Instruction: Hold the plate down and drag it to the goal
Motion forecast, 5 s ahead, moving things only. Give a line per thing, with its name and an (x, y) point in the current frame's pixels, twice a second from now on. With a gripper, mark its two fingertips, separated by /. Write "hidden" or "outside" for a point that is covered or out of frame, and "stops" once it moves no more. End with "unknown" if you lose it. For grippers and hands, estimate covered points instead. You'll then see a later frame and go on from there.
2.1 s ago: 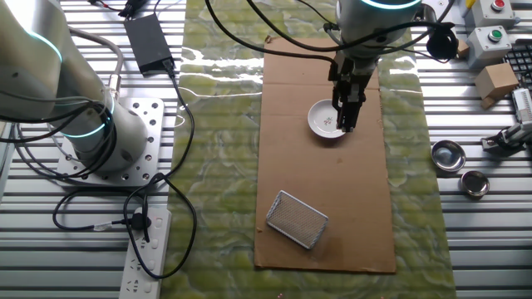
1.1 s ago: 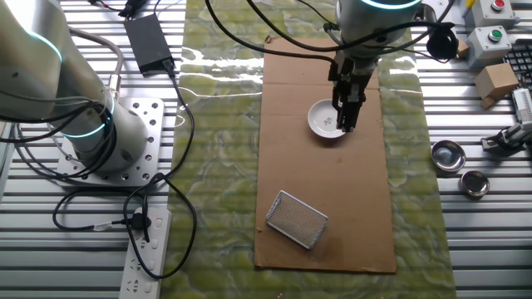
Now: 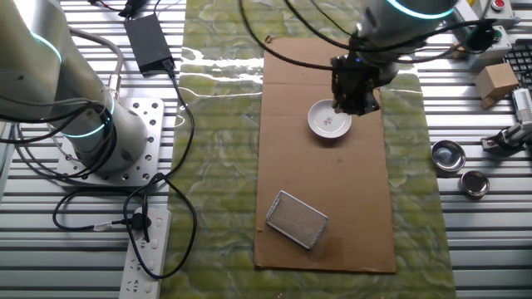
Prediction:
gripper: (336, 106)/(340, 114) (338, 110)/(338, 110) (335, 120)/(335, 120) (332, 123)/(332, 123) (330, 125)/(330, 125) (329, 128)/(329, 128) (329, 131)/(329, 131) (328, 133)/(328, 133) (327, 135)/(327, 135) (326, 138)/(326, 138) (325, 142)/(325, 142)

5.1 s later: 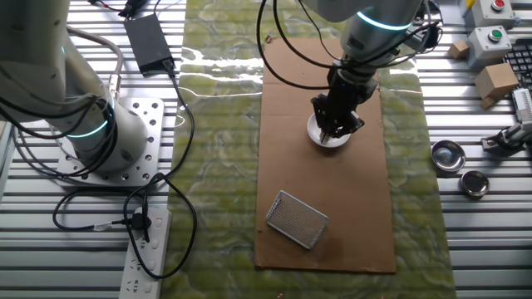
small white plate: (329, 128) (328, 132) (327, 136) (325, 143) (323, 150) (322, 155) stops
gripper: (324, 143)/(324, 143) (323, 146)/(323, 146) (322, 150)/(322, 150) (320, 156)/(320, 156) (317, 166)/(317, 166) (316, 169)/(316, 169) stops

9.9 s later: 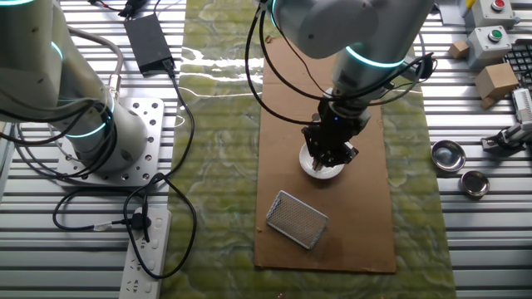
small white plate: (322, 159) (322, 159) (322, 159) (321, 163) (320, 167) (318, 171) (316, 174) (314, 178) (311, 181) (308, 184) (307, 185)
gripper: (318, 169)/(318, 169) (317, 170)/(317, 170) (316, 172)/(316, 172) (315, 177)/(315, 177) (312, 182)/(312, 182) (310, 185)/(310, 185) (307, 189)/(307, 189) (305, 192)/(305, 192) (303, 195)/(303, 195) (301, 198)/(301, 198) (300, 200)/(300, 200)

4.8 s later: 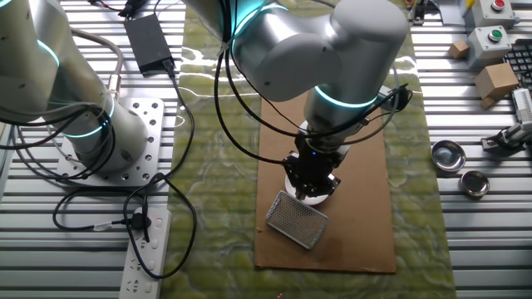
small white plate: (308, 184) (307, 187) (305, 188) (305, 189) (305, 189) (305, 189) (304, 189) (304, 191) (303, 192) stops
gripper: (301, 199)/(301, 199) (299, 200)/(299, 200) (297, 203)/(297, 203) (299, 202)/(299, 202) (300, 201)/(300, 201) (300, 201)/(300, 201) (299, 203)/(299, 203) (298, 205)/(298, 205) stops

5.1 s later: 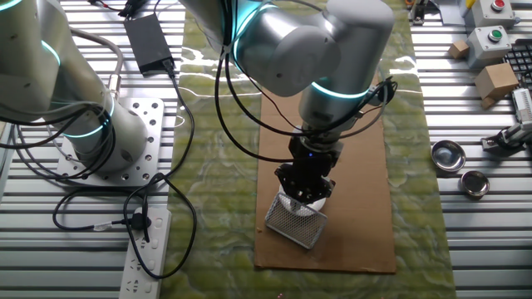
gripper: (296, 209)/(296, 209) (296, 209)/(296, 209) (295, 209)/(295, 209) (296, 209)/(296, 209) (299, 207)/(299, 207) (306, 206)/(306, 206) stops

